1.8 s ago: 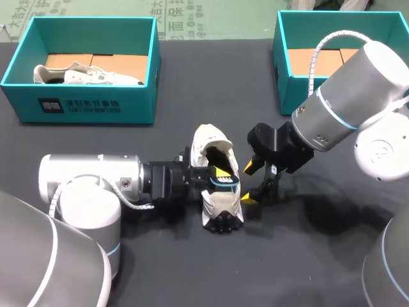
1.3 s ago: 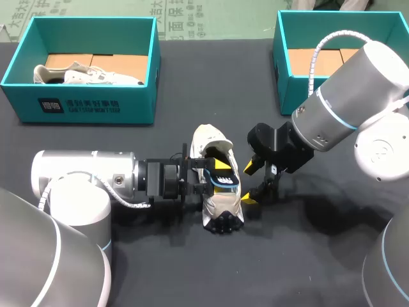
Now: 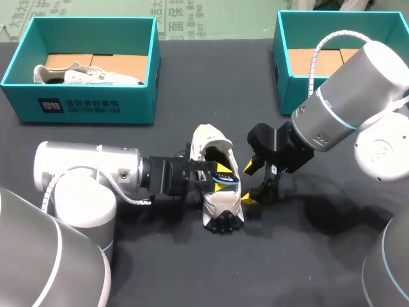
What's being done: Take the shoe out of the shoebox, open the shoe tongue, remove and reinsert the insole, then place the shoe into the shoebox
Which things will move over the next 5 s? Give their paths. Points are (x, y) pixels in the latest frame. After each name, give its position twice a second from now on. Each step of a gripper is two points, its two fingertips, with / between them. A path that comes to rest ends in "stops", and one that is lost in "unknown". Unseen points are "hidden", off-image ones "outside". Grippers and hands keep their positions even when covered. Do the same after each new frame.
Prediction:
robot's left gripper: (231, 172)/(230, 181) (227, 177)/(227, 181) (227, 179)/(227, 180) (228, 172)/(227, 183) (223, 175)/(220, 187) (212, 172)/(208, 184) (196, 161)/(189, 173) (183, 150)/(173, 159) (174, 150)/(174, 150) (186, 153)/(186, 153) (198, 160)/(198, 160)
robot's right gripper: (245, 200)/(247, 173) (245, 200)/(247, 173) (245, 200)/(247, 173) (245, 200)/(247, 173) (247, 198)/(250, 171) (276, 196)/(277, 169) (284, 195)/(284, 167) (284, 195)/(284, 167) (301, 193)/(303, 165) (307, 196)/(309, 167) (307, 196)/(309, 167)

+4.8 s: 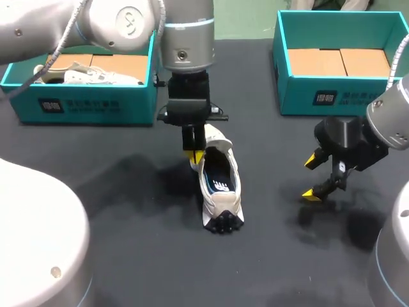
robot's left gripper: (196, 160)/(196, 160) (207, 175)/(207, 175) (211, 190)/(211, 190) (217, 190)/(217, 190) (222, 203)/(222, 203) (233, 199)/(232, 199) (229, 203)/(229, 203) (221, 200)/(221, 200) (224, 195)/(224, 195) (224, 182)/(224, 182) (220, 177)/(220, 177)

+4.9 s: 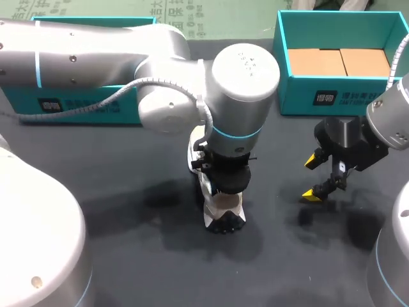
robot's left gripper: (220, 178)/(220, 178) (226, 173)/(209, 177) (234, 175)/(199, 179) (234, 165)/(199, 170) (230, 152)/(197, 159) (226, 131)/(192, 140) (210, 123)/(197, 126) (214, 146)/(204, 147) (222, 169)/(213, 170) (222, 172)/(212, 173) (222, 153)/(207, 157)

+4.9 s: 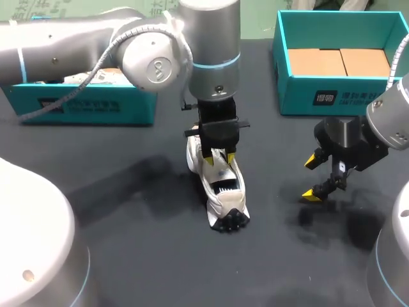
white sneaker: (218, 177) (218, 177) (218, 177) (218, 177) (218, 177) (218, 177) (218, 177) (218, 177) (217, 176) (217, 170) (214, 150)
robot's left gripper: (226, 158)/(213, 161) (224, 134)/(192, 148) (228, 137)/(202, 156) (223, 145)/(214, 172) (224, 158)/(229, 189) (226, 177)/(234, 205) (232, 187)/(243, 216) (228, 197)/(240, 226) (229, 203)/(238, 224) (233, 211)/(235, 216) (229, 194)/(230, 199)

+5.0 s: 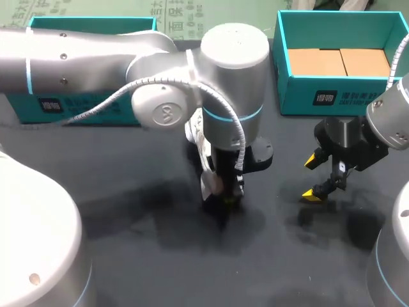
white sneaker: (214, 150) (196, 115) (189, 107) (161, 73) (135, 51) (109, 36) (77, 19) (48, 4) (40, 2) (38, 1) (46, 1)
robot's left gripper: (229, 194)/(230, 199) (204, 158)/(205, 163) (197, 148)/(198, 153) (168, 111)/(169, 116) (125, 81)/(125, 86) (106, 68)/(106, 72) (72, 39)/(72, 43) (37, 13)/(36, 17) (32, 5)/(30, 9) (22, 2)/(20, 5) outside

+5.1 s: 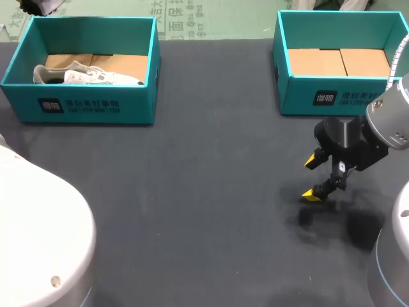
white sneaker: (48, 1) (60, 0) (70, 4) (81, 20) (86, 24) (90, 34) (94, 44) (97, 50) (98, 54) stops
robot's left gripper: outside outside outside (30, 11)/(25, 9) (37, 17)/(31, 16) (42, 28)/(37, 27) (46, 39)/(41, 38) (51, 47)/(46, 46) (55, 50)/(50, 49) (59, 51)/(47, 49) (66, 36)/(39, 34)

